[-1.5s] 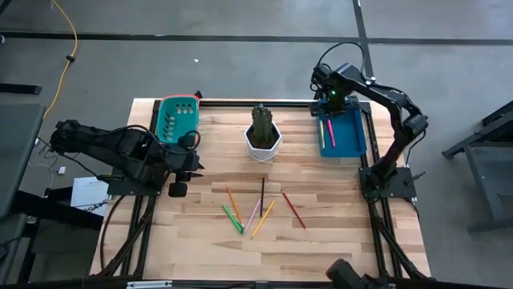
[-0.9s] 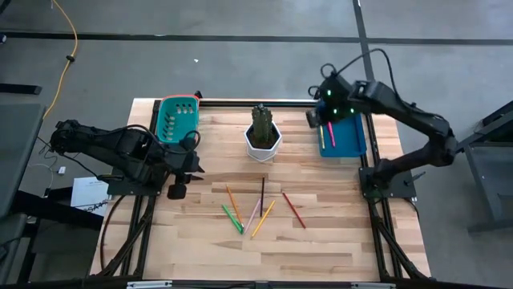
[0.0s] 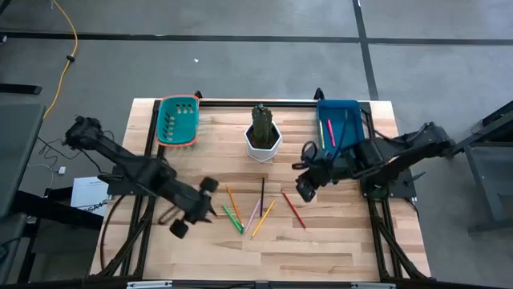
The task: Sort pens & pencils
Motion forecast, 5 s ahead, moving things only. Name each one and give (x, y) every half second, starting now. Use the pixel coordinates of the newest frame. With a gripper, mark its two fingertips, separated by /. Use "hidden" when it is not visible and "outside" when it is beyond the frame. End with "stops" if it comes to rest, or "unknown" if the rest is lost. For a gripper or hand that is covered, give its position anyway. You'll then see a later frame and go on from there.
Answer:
robot's left gripper: (216, 216)/(213, 221) (226, 221)/(223, 226) (234, 214)/(230, 218) (232, 218)/(228, 221) (232, 220)/(228, 223) (234, 220)/(230, 223) (239, 219)/(235, 222) (238, 215)/(234, 218) (237, 216)/(233, 219) (235, 216)/(231, 219) (232, 217)/(228, 219)
robot's right gripper: (296, 181)/(299, 178) (296, 194)/(299, 191) (299, 196)/(301, 193) (300, 194)/(303, 191) stops

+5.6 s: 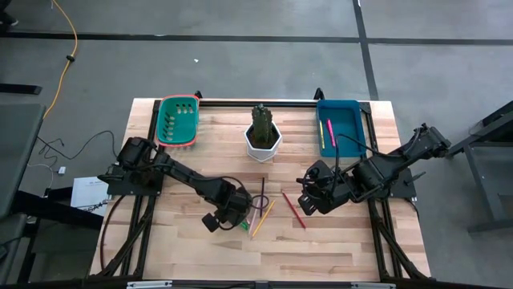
green marker pen: (236, 216) (233, 219) (232, 220) (231, 221) (231, 221) (234, 219) (243, 214) (254, 197) (266, 181) (273, 164) (277, 152)
robot's left gripper: (233, 215)/(229, 218) (230, 218)/(230, 218) (227, 219)/(225, 220) (228, 216)/(226, 218) (229, 216)/(227, 217) (233, 215)/(232, 216) (238, 216)/(237, 217) (248, 208)/(247, 210) (265, 181)/(264, 183) (276, 164)/(276, 167) (279, 150)/(278, 153)
robot's right gripper: (303, 191)/(306, 189) (304, 191)/(307, 188) (304, 190)/(307, 187) (304, 190)/(307, 187) (304, 190)/(307, 187) (305, 190)/(308, 187) (305, 190)/(308, 187) (304, 184)/(307, 181) (308, 173)/(309, 169) (308, 162)/(309, 157) (301, 168)/(302, 161)

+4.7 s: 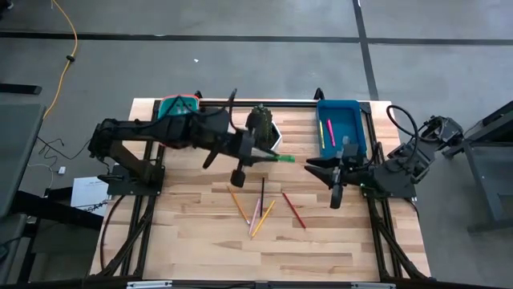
green marker pen: (276, 157) (277, 149) (277, 149) (277, 149) (277, 149) (278, 149) (280, 147) (282, 146) (283, 146) (289, 134) hidden
robot's left gripper: (279, 157)/(278, 159) (279, 149)/(279, 151) (279, 149)/(279, 152) (279, 149)/(278, 152) (279, 150)/(278, 152) (279, 150)/(278, 153) (279, 150)/(278, 153) (279, 148)/(276, 158) (271, 154)/(268, 165) (259, 160)/(256, 169) (258, 161)/(255, 169)
robot's right gripper: (305, 167)/(306, 162) (298, 161)/(300, 151) (290, 153)/(292, 143) (285, 154)/(286, 144) (278, 154)/(278, 143) (278, 150)/(278, 146) (278, 149)/(278, 146) (278, 150)/(278, 147) (278, 148)/(278, 145) (282, 134)/(283, 132) (303, 111)/(304, 110)

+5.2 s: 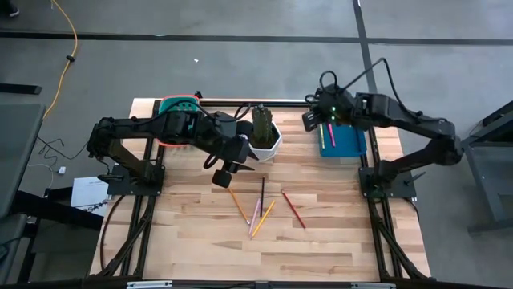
green marker pen: hidden (331, 116) (334, 116) (329, 119) (333, 118) (337, 117) (339, 118) (341, 118) (342, 119) hidden (342, 119)
robot's left gripper: (257, 161)/(254, 169) (254, 162)/(251, 170) (252, 164)/(248, 172) (248, 165)/(244, 173) (248, 165)/(243, 172) (250, 164)/(246, 172) (250, 164)/(246, 172) (252, 162)/(248, 169) (257, 132)/(255, 143) (218, 74)/(220, 84) (216, 104)/(216, 112)
robot's right gripper: (310, 109)/(312, 108) (327, 101)/(329, 101) (330, 107)/(332, 106) (325, 110)/(327, 110) (332, 110)/(334, 110) (335, 110)/(338, 110) (335, 109)/(341, 109) (317, 93)/(322, 93) (299, 87)/(301, 85) (285, 136)/(283, 130) (282, 184)/(280, 178)

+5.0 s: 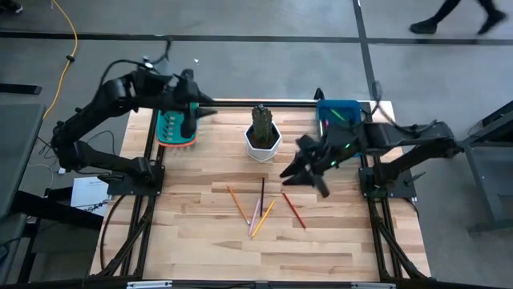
robot's left gripper: (216, 104)/(216, 112) (209, 140)/(208, 147) (196, 150)/(194, 157) (195, 156)/(194, 163) (195, 162)/(194, 169) (200, 168)/(199, 175) (200, 168)/(198, 175) (200, 168)/(198, 175) (200, 168)/(197, 176) (198, 169)/(195, 176) (196, 169)/(193, 177)
robot's right gripper: (282, 184)/(280, 178) (256, 202)/(258, 197) (246, 201)/(249, 198) (244, 209)/(247, 207) (261, 208)/(264, 207) (259, 217)/(262, 216) (252, 217)/(256, 216) (248, 217)/(252, 216) (248, 214)/(251, 214) (251, 218)/(255, 218) (250, 222)/(254, 222)

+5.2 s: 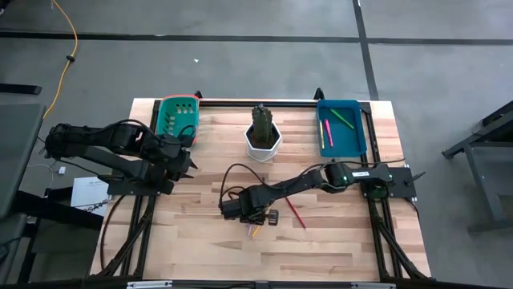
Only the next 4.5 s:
robot's right gripper: (251, 222)/(254, 223) (251, 222)/(255, 223) (253, 222)/(254, 222) (253, 221)/(254, 221) (254, 220)/(254, 220) (253, 219)/(256, 219) (253, 219)/(255, 220) (254, 219)/(254, 219) (251, 217)/(251, 217) (237, 201)/(238, 201)

